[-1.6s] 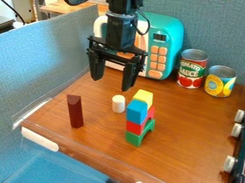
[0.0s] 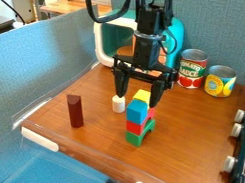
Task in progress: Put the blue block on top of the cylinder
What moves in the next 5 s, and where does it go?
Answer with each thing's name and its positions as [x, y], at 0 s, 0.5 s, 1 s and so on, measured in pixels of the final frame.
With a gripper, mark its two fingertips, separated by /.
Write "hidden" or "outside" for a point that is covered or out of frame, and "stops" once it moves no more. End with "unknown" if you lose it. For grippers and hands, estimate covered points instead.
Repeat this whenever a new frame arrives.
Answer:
blue cube block: [137, 112] [136, 105] [135, 98] [135, 91] [131, 83] [126, 74] [123, 72] [124, 81] [121, 87] [118, 91] [116, 94]
black robot gripper: [120, 97]/[152, 107] [120, 96]/[149, 106] [120, 96]/[146, 104] [121, 95]/[143, 103] [117, 88]/[137, 94] [112, 80]/[131, 84] [110, 78]/[128, 81] [111, 86]/[129, 89] [109, 91]/[126, 95] [106, 95]/[123, 99] [103, 97]/[122, 101]

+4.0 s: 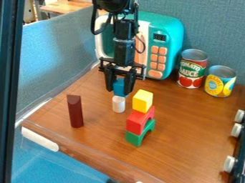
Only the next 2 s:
blue cube block: [121, 87] [118, 91] [116, 94] stops
black robot gripper: [109, 91]/[126, 95] [106, 95]/[123, 99] [103, 97]/[122, 101] [102, 97]/[125, 102] [113, 64]/[139, 72]

